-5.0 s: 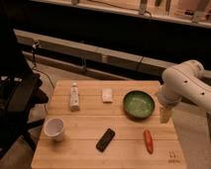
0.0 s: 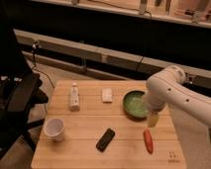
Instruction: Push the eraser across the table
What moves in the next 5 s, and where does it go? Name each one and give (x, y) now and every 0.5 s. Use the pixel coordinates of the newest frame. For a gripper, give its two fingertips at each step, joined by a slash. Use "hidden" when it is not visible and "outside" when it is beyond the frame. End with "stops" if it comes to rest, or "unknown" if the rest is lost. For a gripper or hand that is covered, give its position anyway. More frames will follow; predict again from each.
robot's right gripper: (149, 126)/(143, 101) (146, 126)/(139, 102) (142, 127)/(135, 103) (137, 128)/(129, 105) (135, 129)/(126, 106) (133, 131)/(124, 108) (132, 131)/(122, 109) (131, 132)/(121, 110) (129, 132)/(119, 110) (128, 132)/(118, 110) (127, 132)/(117, 111)

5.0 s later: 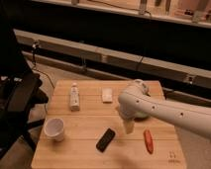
robot's right gripper: (127, 132)/(117, 111) (127, 132)/(116, 111) (126, 132)/(115, 111) (125, 132)/(115, 111) (124, 132)/(114, 112) (124, 133)/(114, 112) (124, 133)/(113, 112) (123, 133)/(113, 113) (123, 134)/(112, 113) (122, 134)/(112, 114) (122, 135)/(118, 127)

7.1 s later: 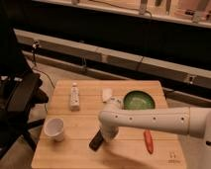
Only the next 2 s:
robot's right gripper: (107, 140)/(106, 139) (107, 139)/(106, 138) (106, 138)/(105, 137) (102, 138)/(101, 137) (102, 137)/(101, 136)

